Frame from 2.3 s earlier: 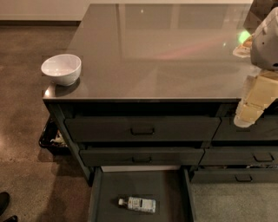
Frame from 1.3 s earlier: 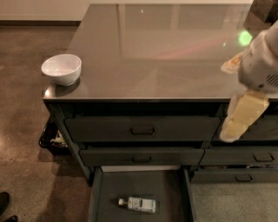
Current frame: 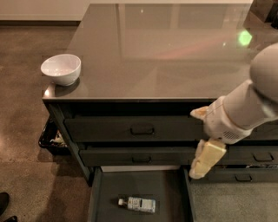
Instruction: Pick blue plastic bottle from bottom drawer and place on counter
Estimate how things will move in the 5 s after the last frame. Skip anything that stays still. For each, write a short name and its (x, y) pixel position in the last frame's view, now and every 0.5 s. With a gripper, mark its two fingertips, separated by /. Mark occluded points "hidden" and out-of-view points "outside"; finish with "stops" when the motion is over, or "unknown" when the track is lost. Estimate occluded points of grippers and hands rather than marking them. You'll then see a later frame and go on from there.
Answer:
robot gripper: (195, 176)/(192, 113) (170, 194)/(170, 136) (161, 198)/(163, 142) (157, 200)/(159, 145) (146, 211)/(148, 160) (139, 219)/(141, 169) (141, 220)/(144, 171) (147, 220)/(150, 174) (151, 216)/(155, 172) (153, 212)/(156, 170) (152, 214)/(154, 171)

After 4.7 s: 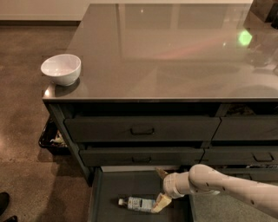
plastic bottle with white cap: (138, 204) (138, 204) (138, 204) (138, 204) (138, 204) (138, 204) (138, 204) (138, 204) (138, 204) (135, 195) (132, 190)
robot gripper: (154, 211)/(156, 169) (151, 215)/(153, 173) (149, 219)/(151, 178) (148, 217)/(151, 177) (148, 216)/(151, 178) (145, 218)/(148, 181) (141, 220)/(144, 185) (138, 217)/(140, 190) (136, 211)/(137, 196) (135, 203)/(136, 187) (133, 199)/(133, 182)

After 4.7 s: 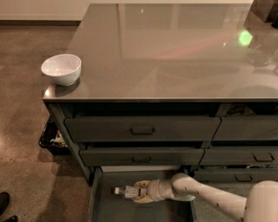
plastic bottle with white cap: (134, 193) (131, 189) (128, 186) (126, 181) (122, 165) (119, 151) (121, 149) (123, 142) (123, 125) (123, 112) (124, 103)
robot gripper: (134, 201)/(135, 184) (132, 198)/(132, 181) (129, 195)/(130, 177) (127, 190)/(129, 171) (124, 174)/(125, 155) (120, 160)/(121, 140) (122, 159)/(124, 139) (125, 153)/(126, 132) (126, 136)/(127, 113) (127, 125)/(127, 100) (128, 117)/(128, 91)

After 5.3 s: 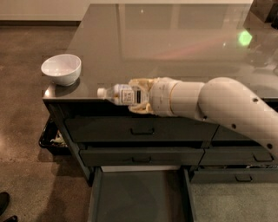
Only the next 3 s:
plastic bottle with white cap: (125, 95) (131, 69) (136, 61) (137, 63) (138, 65) (138, 67) (138, 69)
robot gripper: (130, 109)/(130, 82) (136, 83)/(136, 55) (141, 75)/(142, 49) (141, 76)/(143, 52) (141, 77)/(143, 54) (140, 79)/(144, 56) (140, 81)/(144, 59)

